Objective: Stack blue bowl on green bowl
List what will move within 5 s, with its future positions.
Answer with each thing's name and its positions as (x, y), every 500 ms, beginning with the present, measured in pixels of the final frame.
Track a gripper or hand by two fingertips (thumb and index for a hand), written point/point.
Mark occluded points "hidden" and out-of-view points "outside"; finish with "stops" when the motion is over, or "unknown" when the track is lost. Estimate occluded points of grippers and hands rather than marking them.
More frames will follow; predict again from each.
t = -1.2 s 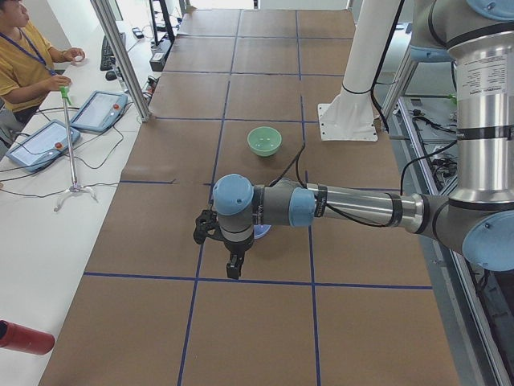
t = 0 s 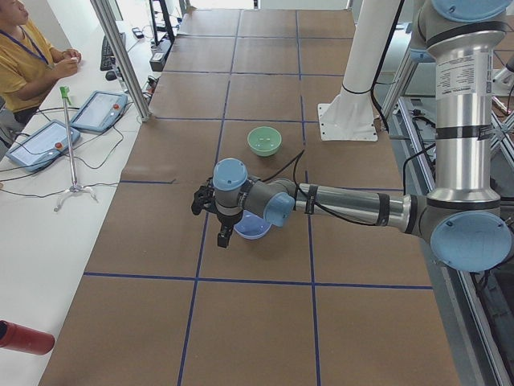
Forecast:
blue bowl: (252, 224) (251, 224) (247, 224) (242, 213) (243, 177) (244, 142) (254, 137) (263, 132) (264, 136) stops
robot gripper: (222, 247)/(224, 243) (230, 247)/(233, 243) (237, 246)/(239, 242) (239, 233)/(242, 231) (244, 194)/(247, 193) (249, 156)/(253, 156) (260, 148)/(264, 148) (270, 142)/(274, 141) (269, 146)/(273, 145) (269, 150)/(275, 147) (265, 164)/(273, 161)

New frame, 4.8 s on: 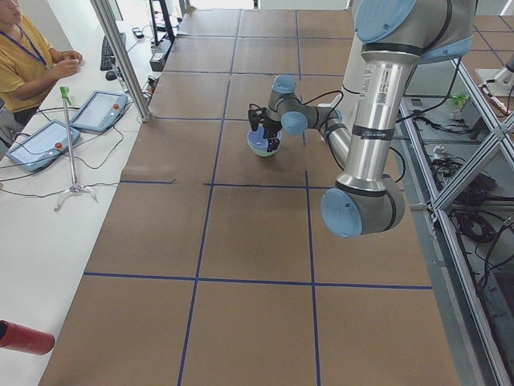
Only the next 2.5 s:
robot gripper: (269, 151)/(277, 148) (258, 188)/(264, 185) (246, 225)/(252, 222) (235, 262)/(239, 258) (238, 272)/(242, 269) (242, 282)/(245, 278)
human hand on the left: (72, 60)/(79, 63) (55, 50)/(61, 50) (38, 40)/(44, 37) (21, 30)/(26, 24) stops

